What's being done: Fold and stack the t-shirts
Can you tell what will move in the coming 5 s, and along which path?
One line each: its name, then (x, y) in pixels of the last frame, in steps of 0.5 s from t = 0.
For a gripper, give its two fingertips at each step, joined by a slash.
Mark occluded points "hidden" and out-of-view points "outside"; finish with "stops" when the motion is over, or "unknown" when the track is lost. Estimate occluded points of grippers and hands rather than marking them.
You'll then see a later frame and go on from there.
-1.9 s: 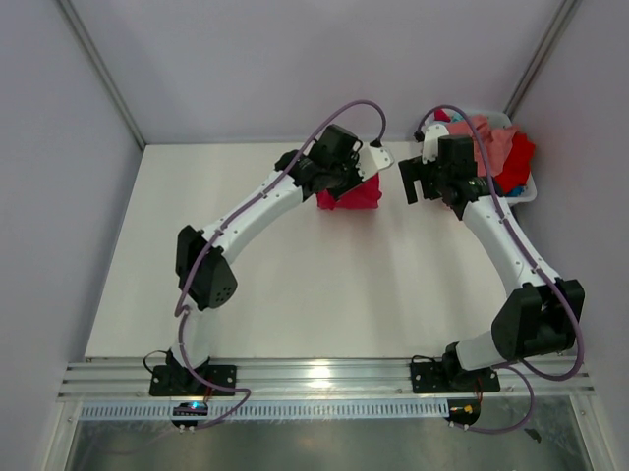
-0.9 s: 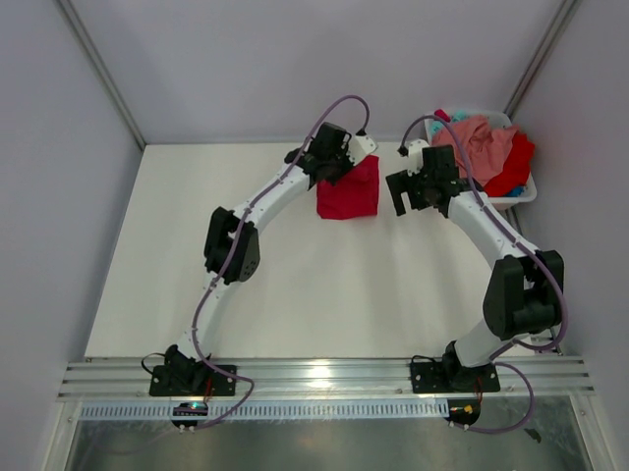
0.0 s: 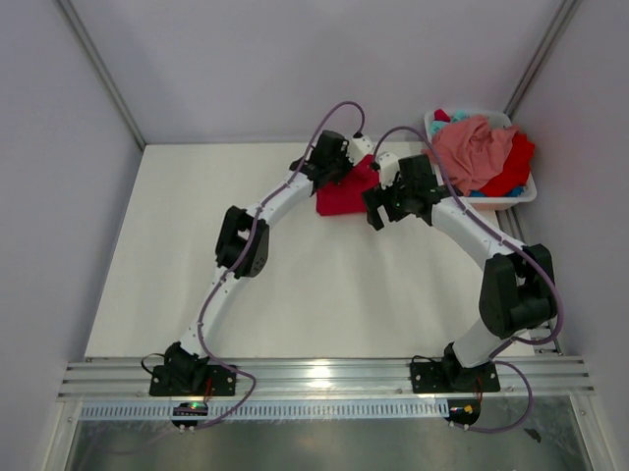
robot's left gripper: (342, 168)/(343, 169) (328, 155)/(347, 176) (325, 147)/(345, 168) (324, 132)/(346, 153) (320, 147)/(343, 166) (300, 134)/(327, 151) (273, 161)/(302, 179) (278, 179)/(306, 198) (281, 181)/(308, 201) (282, 182)/(309, 201) (283, 176)/(312, 195)
robot's right gripper: (369, 221)/(395, 205) (364, 225)/(388, 208) (362, 228)/(386, 211) (362, 229)/(385, 212) (362, 229)/(385, 212) (372, 191)/(400, 176) (360, 191)/(386, 175) (354, 175)/(380, 159) (345, 165)/(369, 148) (355, 171)/(379, 154) (365, 199)/(388, 183)

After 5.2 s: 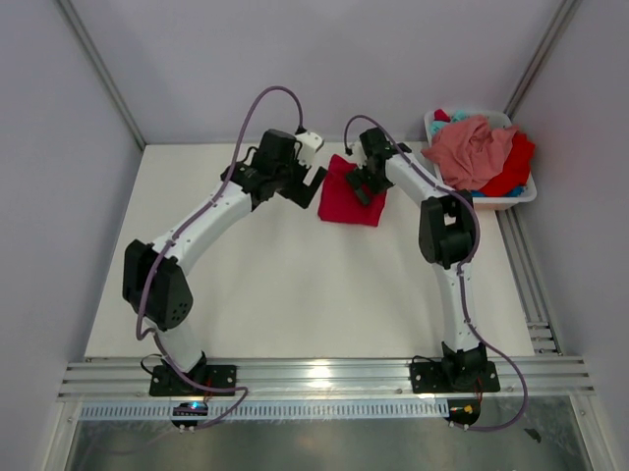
folded crimson t-shirt: (353, 192) (360, 205) (368, 220) (368, 219) (371, 216) (376, 214) stops
robot's left gripper: (284, 176)/(312, 195) (284, 181)/(312, 200) (285, 181)/(313, 200) (285, 182)/(313, 201) (286, 186)/(313, 206) (288, 187)/(314, 207) (291, 193)/(316, 212) (292, 193)/(316, 214) (311, 225)/(322, 255) (341, 216)/(341, 249) (353, 212)/(353, 245)
robot's right gripper: (367, 203)/(390, 186) (374, 219)/(397, 202) (379, 233)/(403, 216) (380, 232)/(403, 215) (388, 225)/(414, 208) (398, 221)/(423, 203) (401, 218)/(424, 198) (402, 198)/(431, 180) (406, 213)/(437, 196) (410, 219)/(440, 202) (456, 202)/(492, 198)

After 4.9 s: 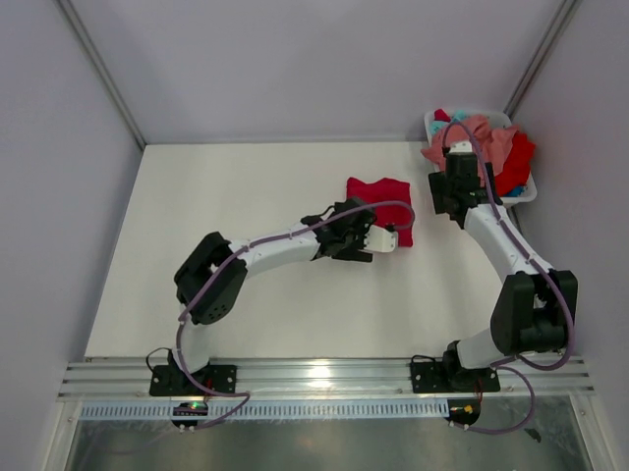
robot's left gripper: (349, 212)/(347, 245) (373, 225)/(374, 259) (355, 252)/(355, 283) (358, 238)/(359, 270) (363, 226)/(365, 259) (366, 226)/(368, 258) (364, 236)/(366, 267) (366, 247)/(367, 261) (365, 253)/(365, 253) (358, 228)/(362, 248) (353, 229)/(357, 255)
robot's right gripper: (450, 203)/(485, 197) (461, 201)/(498, 199) (465, 204)/(502, 202) (461, 205)/(498, 203) (459, 206)/(496, 204) (458, 207)/(495, 205) (457, 207)/(493, 205) (454, 208)/(490, 205) (453, 207)/(489, 205) stops

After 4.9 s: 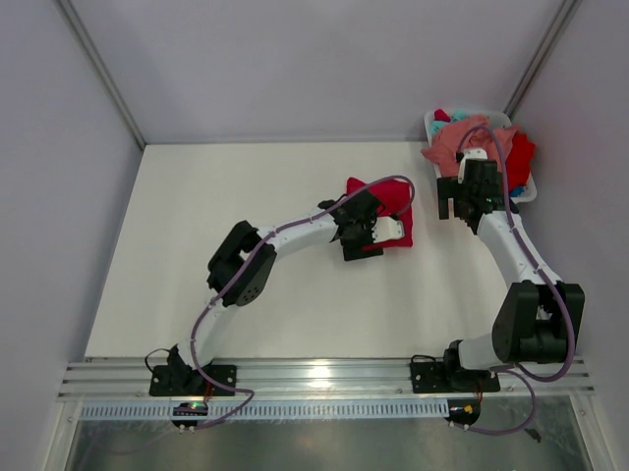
folded crimson t-shirt: (379, 214) (379, 214) (379, 214) (379, 214) (379, 214) (379, 214) (379, 214) (379, 214) (384, 217) (383, 215) (368, 208)
robot's left gripper: (353, 229)/(357, 256) (351, 224)/(356, 249) (354, 191)/(371, 214) (348, 178)/(370, 186) (338, 211)/(358, 211) (341, 222)/(360, 220) (343, 220)/(362, 219) (353, 225)/(369, 224) (362, 232)/(370, 232) (363, 232)/(363, 232) (339, 216)/(339, 216)
robot's right gripper: (449, 210)/(485, 207) (447, 210)/(483, 207) (445, 210)/(481, 207) (443, 211)/(478, 208) (442, 212)/(477, 209) stops

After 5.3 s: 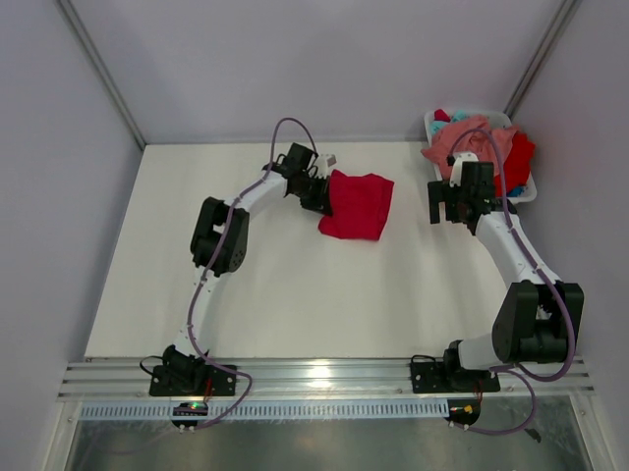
folded crimson t-shirt: (357, 205) (346, 202) (314, 198) (268, 192) (239, 191) (222, 191) (206, 190) (191, 189) (187, 188) (176, 190) (170, 190)
robot's left gripper: (332, 215)/(332, 215) (319, 210)/(319, 210) (287, 206)/(287, 206) (242, 196)/(243, 196) (214, 195)/(214, 195) (190, 195)/(190, 195) (170, 189)/(170, 189) (164, 190)/(164, 190) (158, 193)/(158, 193) (146, 196)/(146, 196) (138, 199)/(138, 199)

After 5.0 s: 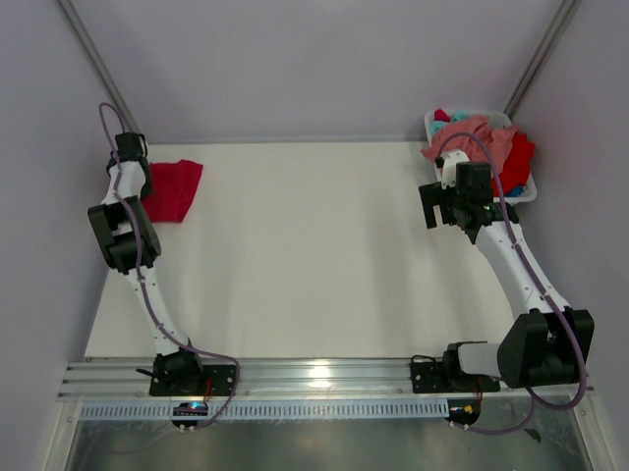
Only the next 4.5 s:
folded crimson t-shirt: (170, 190) (170, 190) (170, 190) (170, 190) (170, 190) (170, 190) (170, 190) (169, 187) (167, 181) (165, 178)
robot's left gripper: (138, 199)/(138, 199) (125, 200)/(154, 198) (128, 179)/(160, 174) (154, 180)/(184, 178) (163, 221)/(192, 219) (168, 233)/(196, 233) (179, 230)/(207, 232) (182, 218)/(210, 220) (181, 209)/(209, 210) (177, 205)/(206, 207)

